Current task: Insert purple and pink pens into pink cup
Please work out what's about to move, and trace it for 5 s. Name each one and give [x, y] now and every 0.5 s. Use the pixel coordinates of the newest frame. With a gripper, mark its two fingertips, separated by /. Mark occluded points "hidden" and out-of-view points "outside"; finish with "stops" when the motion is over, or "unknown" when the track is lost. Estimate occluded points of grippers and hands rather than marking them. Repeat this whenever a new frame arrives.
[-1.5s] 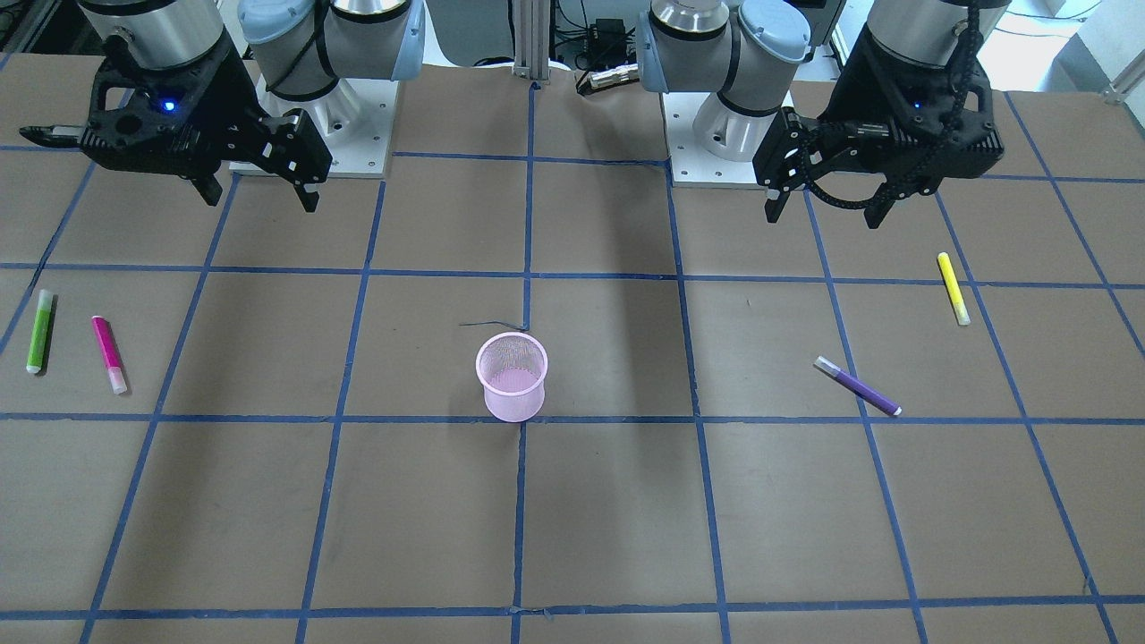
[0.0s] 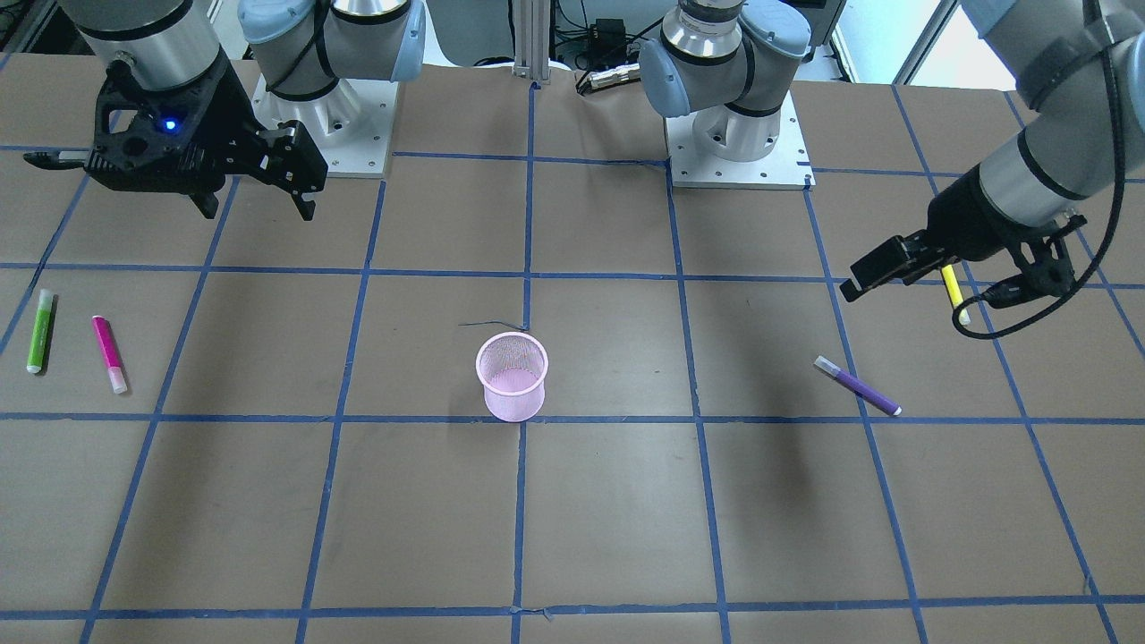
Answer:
pink pen: [109, 354] [109, 354] [109, 354] [109, 354] [109, 354] [111, 354] [115, 354] [117, 353] [89, 341] [157, 351] [272, 374]
robot's left gripper: [897, 278]/[843, 293] [910, 333]/[874, 367] [903, 366]/[875, 407] [897, 378]/[871, 418] [896, 381]/[873, 416] [891, 385]/[872, 414] [887, 390]/[872, 412] [884, 394]/[873, 409] [885, 399]/[879, 406] [892, 400]/[886, 407] [895, 397]/[889, 404]
robot's right gripper: [307, 214]/[218, 212] [221, 236]/[134, 246] [120, 264]/[37, 289] [104, 299]/[32, 331] [119, 308]/[55, 340] [129, 311]/[70, 339] [123, 317]/[87, 335] [117, 323]/[99, 332] [84, 307]/[71, 313] [90, 334]/[75, 342] [209, 361]/[195, 372]

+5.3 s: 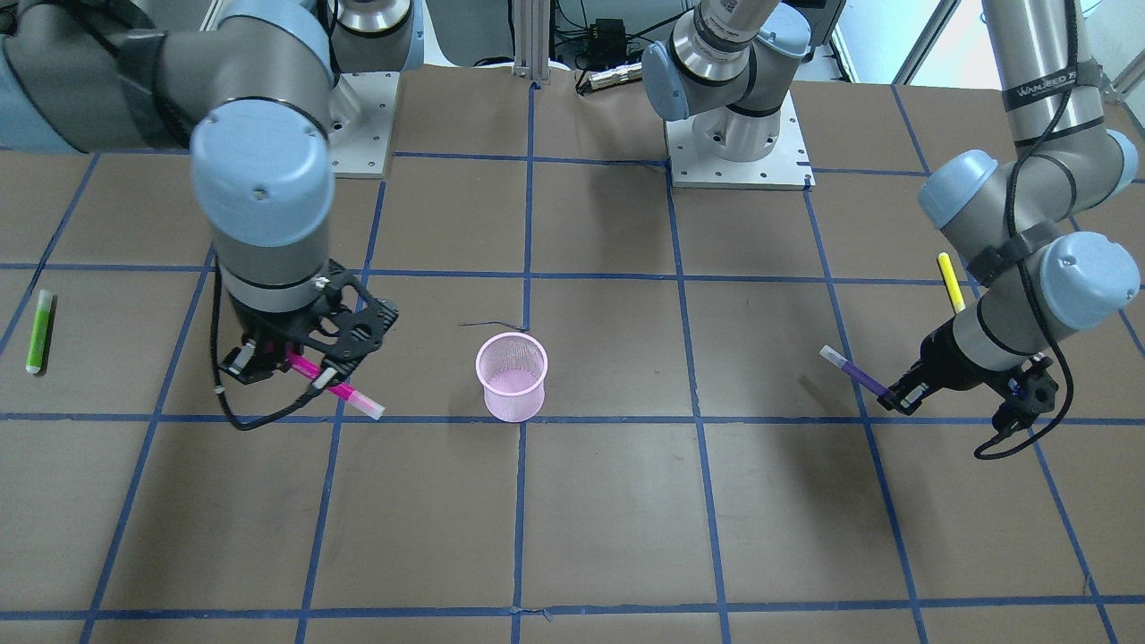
pink pen: [336, 386] [392, 371] [448, 355] [485, 354] [503, 368] stops
purple pen: [862, 377] [859, 375] [855, 373] [849, 372] [840, 372] [787, 361] [720, 347] [630, 327] [569, 320] [537, 328] [530, 342]
robot's left gripper: [889, 397]/[882, 405] [883, 395]/[876, 402] [881, 394]/[874, 401] [875, 394]/[867, 401] [865, 394]/[858, 401] [830, 383]/[821, 388] [743, 371]/[730, 376] [629, 337]/[615, 341] [584, 324]/[570, 328] [548, 332]/[534, 335] [547, 349]/[533, 352]
robot's right gripper: [292, 352]/[281, 363] [378, 324]/[373, 336] [423, 329]/[421, 341] [449, 329]/[448, 341] [465, 325]/[461, 357] [408, 314]/[372, 376] [305, 293]/[211, 326] [308, 270]/[213, 279] [310, 253]/[222, 259] [275, 244]/[184, 238] [286, 239]/[198, 224]

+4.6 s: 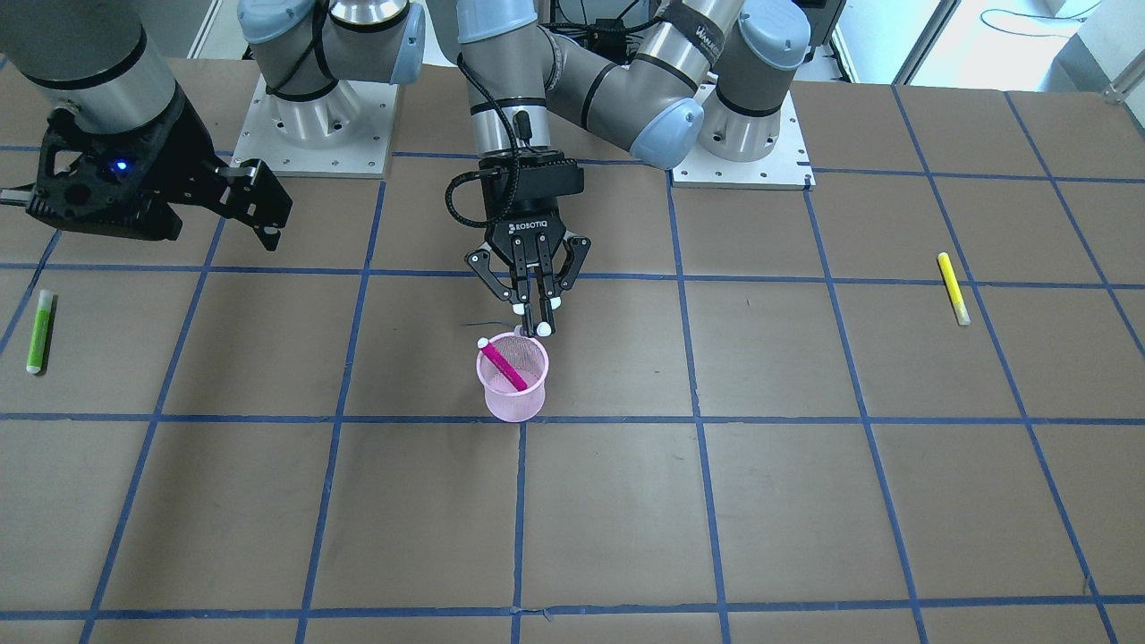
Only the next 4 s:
purple pen: [531, 329] [530, 345] [529, 361] [528, 377] stops
robot's left gripper: [546, 335]/[532, 337] [546, 351]/[533, 355] [543, 360]/[530, 363] [544, 366]/[526, 371] [558, 362]/[504, 374] [576, 358]/[499, 369] [614, 353]/[533, 361] [711, 320]/[629, 317] [811, 240]/[722, 238]
robot's right gripper: [272, 243]/[182, 234] [290, 238]/[202, 223] [294, 233]/[206, 219] [305, 228]/[217, 217] stops

